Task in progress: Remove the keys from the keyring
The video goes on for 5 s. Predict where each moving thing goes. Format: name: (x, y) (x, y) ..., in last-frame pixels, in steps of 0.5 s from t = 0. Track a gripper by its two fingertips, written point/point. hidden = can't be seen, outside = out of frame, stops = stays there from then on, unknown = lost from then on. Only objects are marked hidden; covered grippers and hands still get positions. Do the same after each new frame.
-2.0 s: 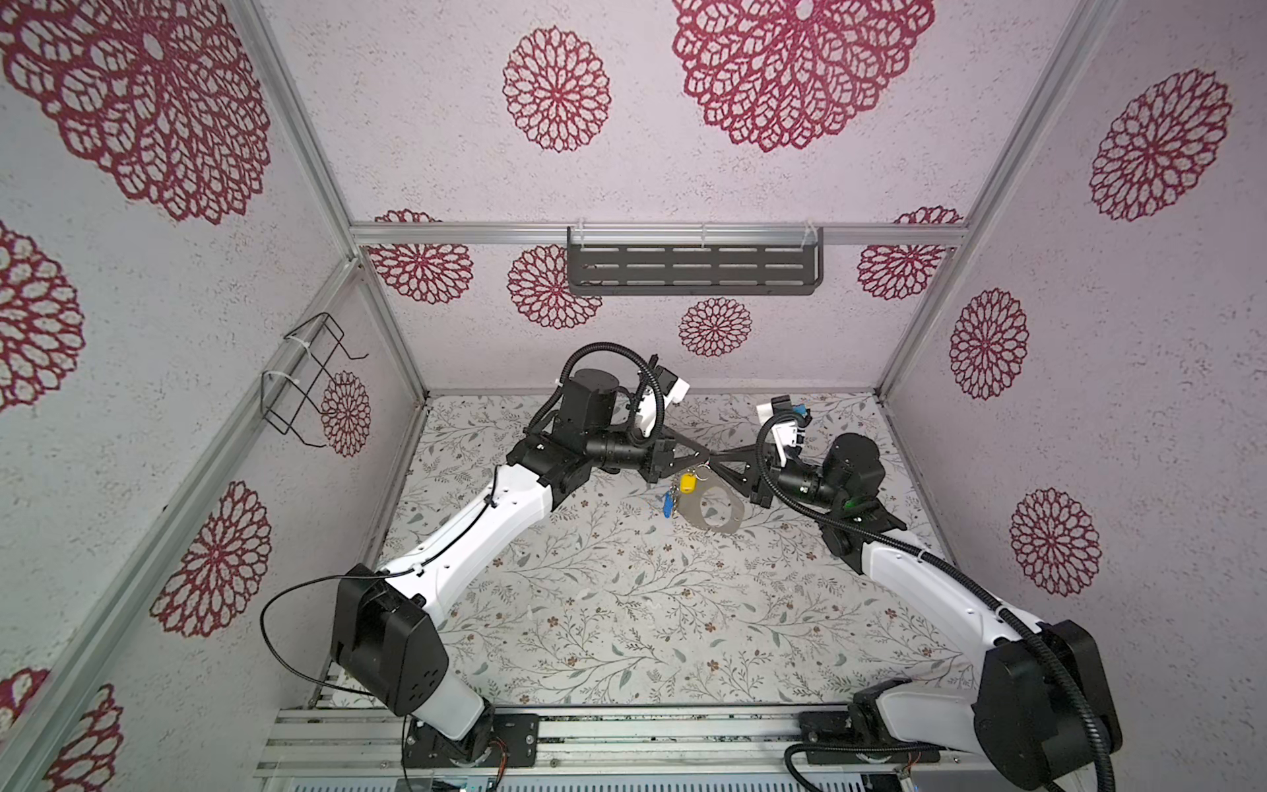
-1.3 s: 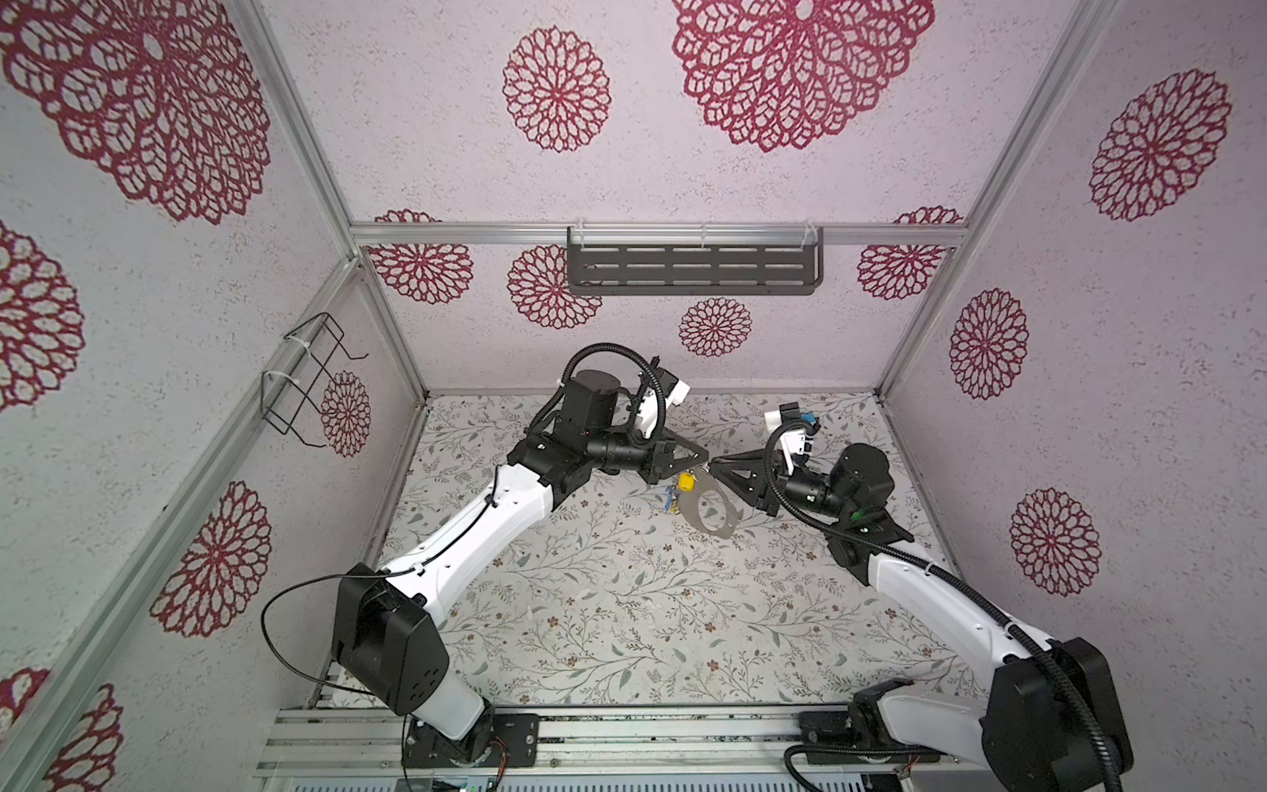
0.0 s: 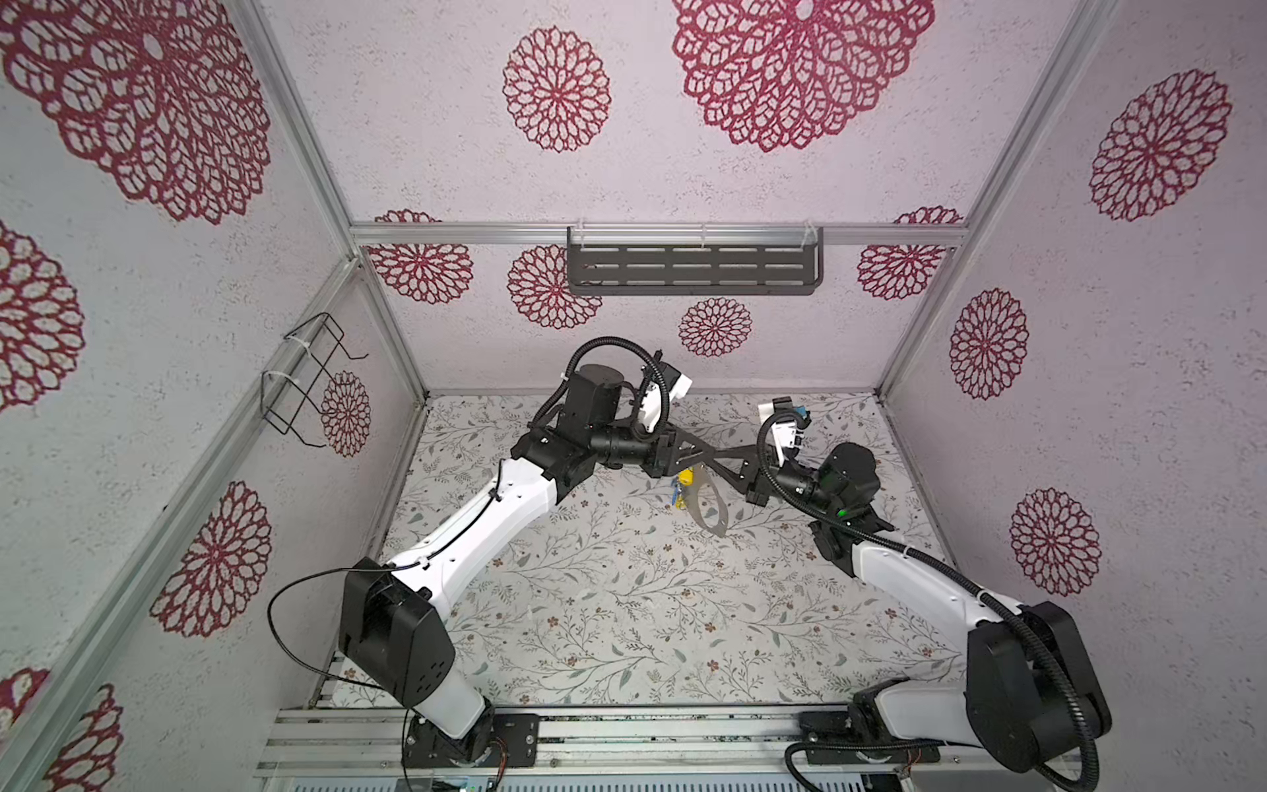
grey metal keyring with yellow and blue keys: (701, 497) (691, 529) (691, 524) (678, 527) (667, 533) stops
robot's left gripper: (705, 447)/(713, 453) (642, 424)/(652, 425) (671, 461)/(683, 462) (670, 476)/(688, 477) (686, 490)/(702, 490) (683, 510)/(702, 510) (687, 506)/(706, 505) (682, 515)/(700, 513) (683, 513)/(700, 512) (688, 505)/(701, 504) (689, 503)/(699, 502)
robot's right gripper: (703, 456)/(703, 456) (712, 454)/(712, 453) (749, 498)/(750, 498) (721, 522)/(721, 523) (764, 511)/(766, 512) (776, 523)/(779, 524) (778, 522)/(778, 522) (802, 514)/(802, 514) (815, 514)/(815, 514) stops

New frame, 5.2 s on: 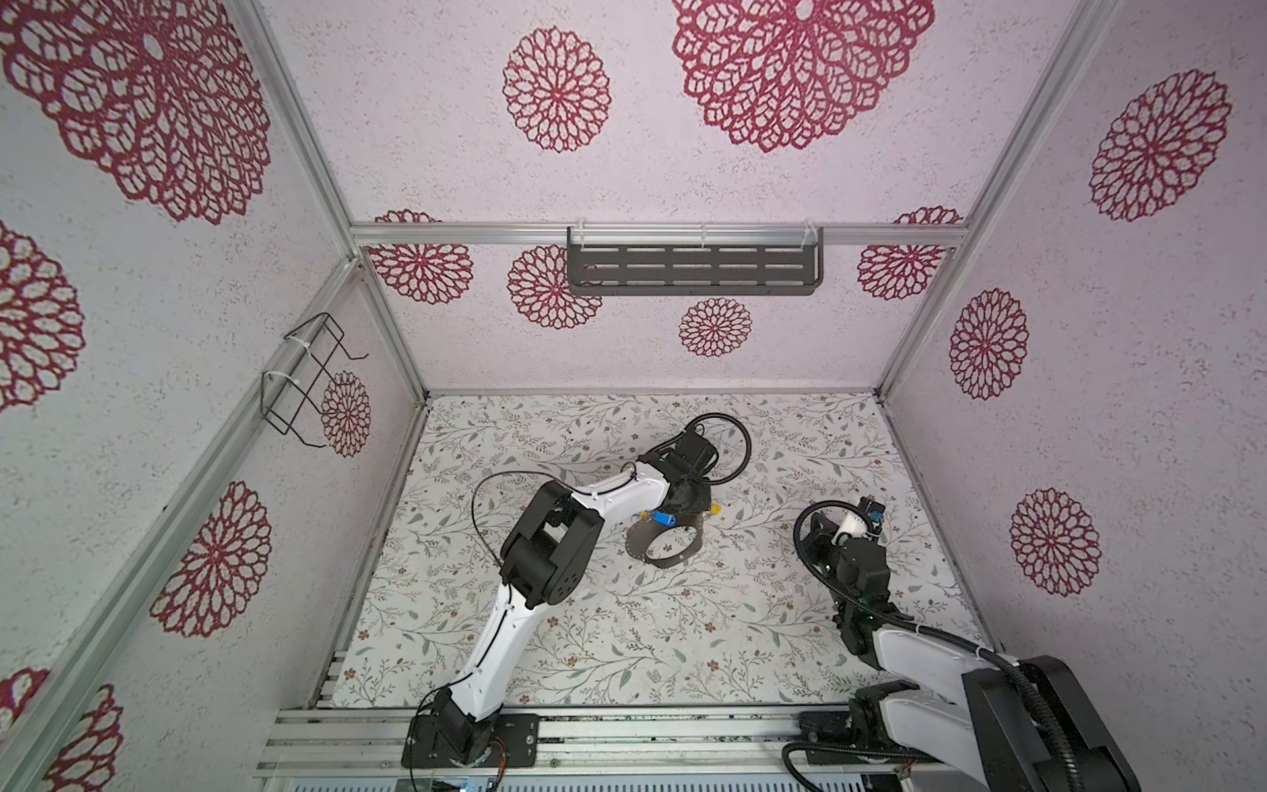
grey metal keyring with yellow and blue keys: (665, 535) (658, 537) (698, 510) (716, 499) (718, 516) (708, 513) (703, 487) (679, 488) (655, 429) (651, 423) (645, 434)
robot's left gripper: (690, 503)/(698, 503) (692, 505)/(693, 506) (698, 472)/(699, 473) (713, 475)/(714, 476) (727, 486)/(727, 486) (703, 473)/(704, 474) (705, 452)/(705, 453) (702, 431)/(702, 431) (664, 388)/(665, 389) stops
robot's right gripper: (814, 516)/(814, 516) (814, 517)/(814, 517) (817, 512)/(818, 512) (796, 465)/(797, 465) (758, 471)/(759, 471) (720, 476)/(721, 475) (733, 445)/(736, 443) (720, 450)/(721, 448) (685, 407)/(688, 405) (678, 414)/(683, 408) (667, 419)/(673, 411)

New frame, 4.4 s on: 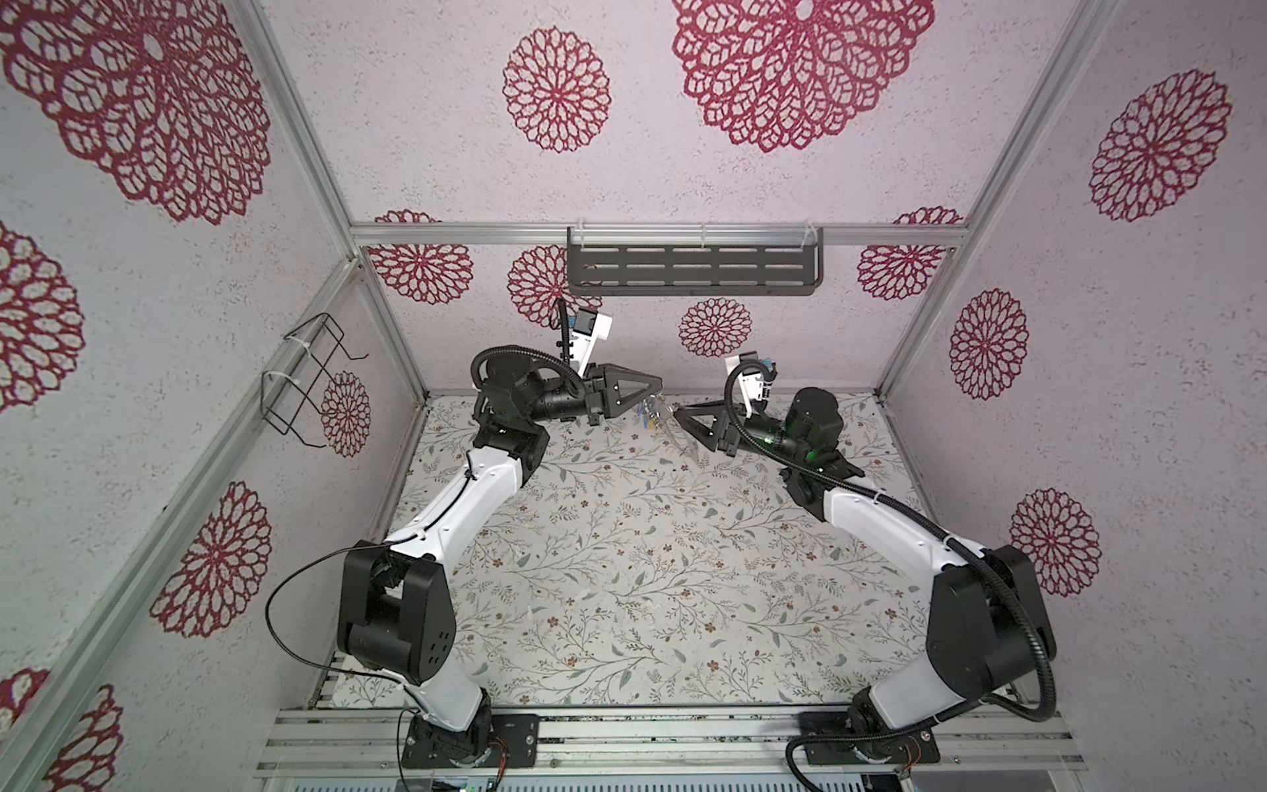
grey metal keyring with yellow and blue keys: (651, 422) (645, 433) (639, 444) (656, 450) (667, 459) (671, 451) (679, 452) stops
robot's left gripper: (659, 383)/(659, 383) (660, 392)/(660, 392) (669, 391)/(669, 391) (668, 395)/(668, 395) (667, 414)/(669, 416) (652, 413)/(655, 417) (655, 402)/(657, 407) (671, 413)/(672, 418) (676, 415)/(676, 417) stops

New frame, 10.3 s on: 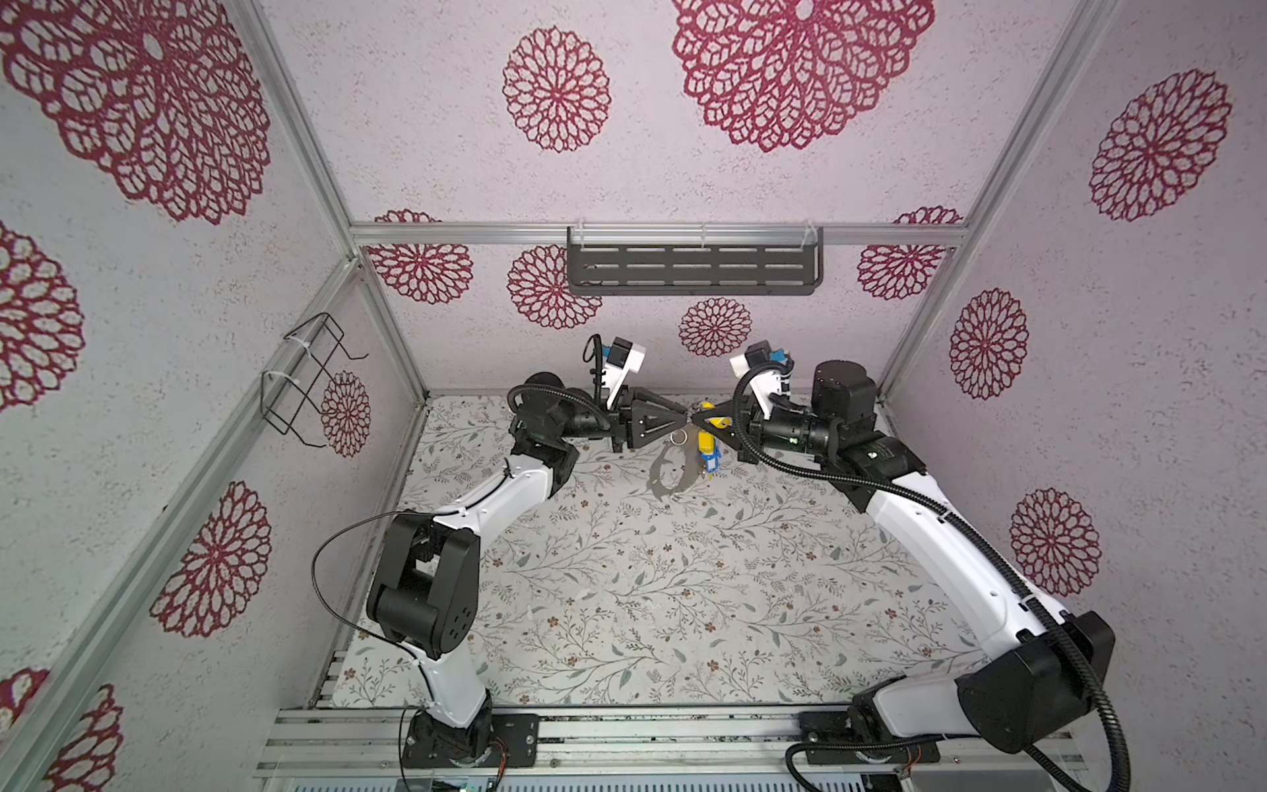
robot's left gripper: (686, 412)/(685, 421) (688, 418)/(687, 418) (690, 416)/(690, 417) (692, 438)/(692, 439) (692, 438)/(693, 439) (693, 437)/(694, 438) (695, 423)/(695, 423) (696, 415)/(696, 416) (698, 416)/(698, 416) (702, 427)/(703, 428) (699, 428)/(699, 429)
robot's right gripper: (695, 417)/(695, 416) (693, 415)/(693, 414) (701, 422)/(702, 421) (709, 442)/(710, 441) (711, 443)/(711, 442) (708, 438)/(709, 437) (705, 441)/(705, 440) (697, 445)/(697, 444) (707, 442)/(708, 441) (713, 421)/(714, 421) (709, 427)/(710, 426)

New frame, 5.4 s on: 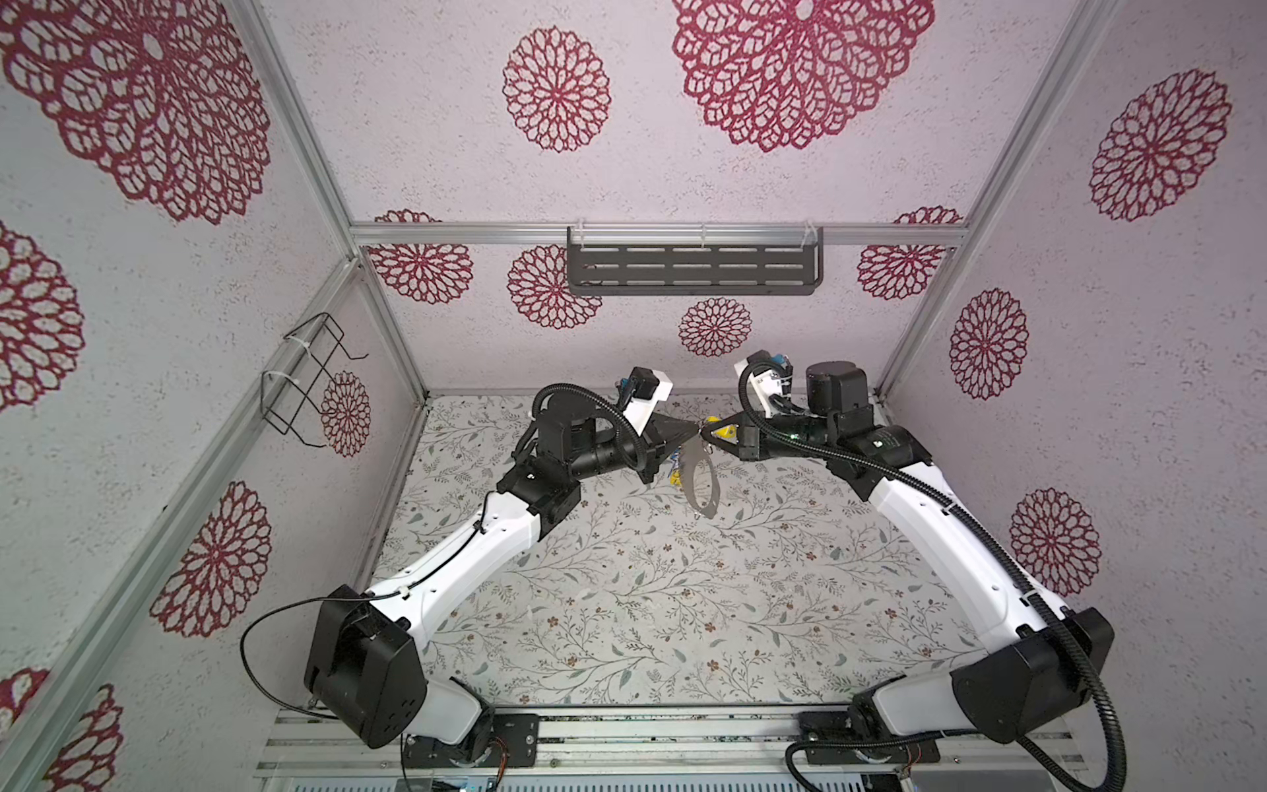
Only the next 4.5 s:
robot's left gripper: (698, 428)/(698, 429) (707, 413)/(707, 414) stops
robot's right gripper: (704, 433)/(705, 433) (698, 437)/(699, 437) (701, 436)/(702, 435) (728, 433)/(728, 433) (728, 432)/(739, 429) (740, 404)/(748, 401) (731, 408)/(735, 402) (726, 414)/(728, 409) (724, 415)/(725, 412) (720, 416)/(720, 416)

